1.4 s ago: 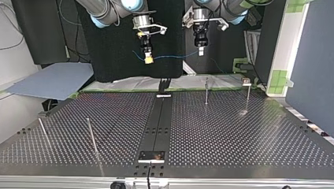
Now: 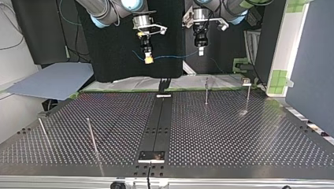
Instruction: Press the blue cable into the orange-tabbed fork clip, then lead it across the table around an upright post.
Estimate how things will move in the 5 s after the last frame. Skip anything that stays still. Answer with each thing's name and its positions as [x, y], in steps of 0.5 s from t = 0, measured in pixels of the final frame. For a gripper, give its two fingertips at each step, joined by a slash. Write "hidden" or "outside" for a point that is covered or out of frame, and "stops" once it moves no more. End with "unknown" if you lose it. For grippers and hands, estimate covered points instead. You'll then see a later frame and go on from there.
blue cable: [186, 56] [186, 56] [186, 56] [186, 56] [187, 54] [188, 52] [189, 54] [189, 54] [193, 63] [197, 67] [196, 72]
left gripper: [149, 63]/[149, 60] [149, 63]/[149, 60] [149, 63]/[149, 60] [149, 63]/[149, 60] [149, 63]/[149, 60] [150, 63]/[149, 60] [151, 63]/[150, 60] [148, 63]/[148, 60] [153, 70]/[153, 67] [157, 75]/[157, 72] [157, 82]/[157, 79]
right gripper: [201, 55]/[201, 52] [201, 55]/[201, 52] [201, 55]/[201, 52] [201, 55]/[201, 52] [203, 52]/[203, 49] [205, 50]/[204, 47] [205, 50]/[204, 47] [206, 53]/[206, 50] [211, 61]/[210, 58] [216, 66]/[216, 63] [218, 71]/[217, 69]

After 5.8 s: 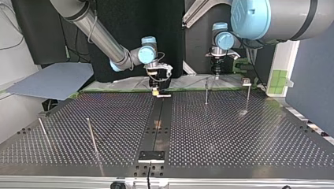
blue cable: [194, 82] [193, 82] [192, 85] [191, 87] [189, 87] [187, 86] [186, 86] [188, 87] stops
left gripper: [156, 94]/[156, 91] [153, 96]/[153, 92] [150, 96]/[150, 93] [147, 97]/[147, 94] [144, 97]/[144, 94] [140, 96]/[140, 93] [136, 96]/[136, 93] stops
right gripper: [217, 79]/[216, 77] [217, 79]/[217, 77] [218, 84]/[217, 81] [219, 88]/[218, 85] [219, 91]/[218, 88] [224, 94]/[223, 91] [223, 92]/[223, 88] [222, 86]/[221, 83] [219, 80]/[219, 77] [216, 79]/[216, 76] [214, 81]/[213, 78]

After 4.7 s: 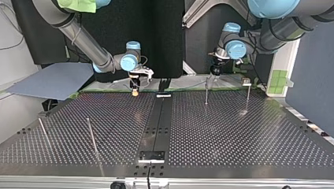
right gripper: [215, 81]/[214, 78] [213, 80]/[212, 78] [210, 79]/[209, 77] [205, 78]/[205, 76] [199, 77]/[199, 75] [195, 78]/[195, 76] [199, 87]/[198, 84] [199, 89]/[199, 86] [200, 93]/[200, 90] stops

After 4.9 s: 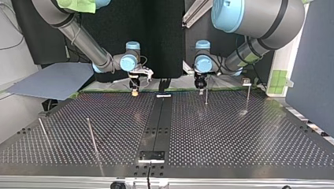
blue cable: [193, 86] [193, 86] [192, 88] [187, 96] [183, 103] [181, 107] [177, 112] [174, 117] [172, 122] [168, 126] [164, 129]
left gripper: [135, 96]/[135, 92] [135, 96]/[135, 92] [134, 97]/[135, 93] [131, 102]/[132, 99] [128, 108]/[129, 105] [125, 113]/[126, 110] [122, 119]/[122, 115] [118, 125]/[119, 121] [115, 131]/[115, 127] [107, 137]/[108, 132] [99, 142]/[100, 137]
right gripper: [201, 94]/[200, 91] [200, 92]/[200, 89] [199, 93]/[199, 90] [196, 100]/[196, 97] [193, 106]/[193, 103] [190, 109]/[190, 106] [186, 115]/[186, 111] [184, 119]/[184, 116] [181, 125]/[181, 121] [173, 132]/[173, 129] [163, 140]/[164, 136]

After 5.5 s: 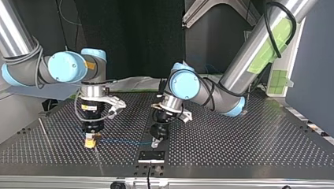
blue cable: [160, 132] [158, 133] [155, 135] [153, 136] [151, 136] [150, 136] [149, 134] [148, 132] stops
left gripper: [90, 147]/[91, 143] [83, 147]/[85, 143] [76, 148]/[78, 144] [70, 149]/[72, 144] [62, 147]/[65, 143] [55, 146]/[58, 142] [58, 142]/[60, 138] [63, 138]/[65, 134] [68, 134]/[70, 130] [74, 130]/[75, 127] [78, 127]/[80, 124]
right gripper: [154, 147]/[154, 143] [150, 149]/[150, 145] [146, 151]/[146, 147] [142, 153]/[143, 149] [142, 152]/[143, 148] [142, 152]/[143, 148] [143, 147]/[143, 143] [144, 142]/[144, 138] [146, 140]/[144, 136] stops

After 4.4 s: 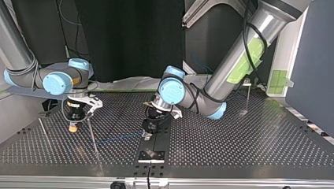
left gripper: [73, 131]/[74, 127] [77, 128]/[79, 125] [80, 126]/[81, 123] [81, 124]/[82, 120] [81, 121]/[82, 118] [80, 119]/[82, 116] [80, 119]/[81, 115] [80, 119]/[81, 115] [81, 117]/[83, 114] [86, 111]/[88, 107] [93, 102]/[95, 98]
right gripper: [147, 139]/[144, 135] [148, 139]/[144, 135] [149, 139]/[145, 133] [151, 138]/[146, 131] [153, 138]/[148, 131] [155, 138]/[149, 131] [155, 138]/[149, 131] [157, 137]/[151, 130] [160, 135]/[154, 128] stops

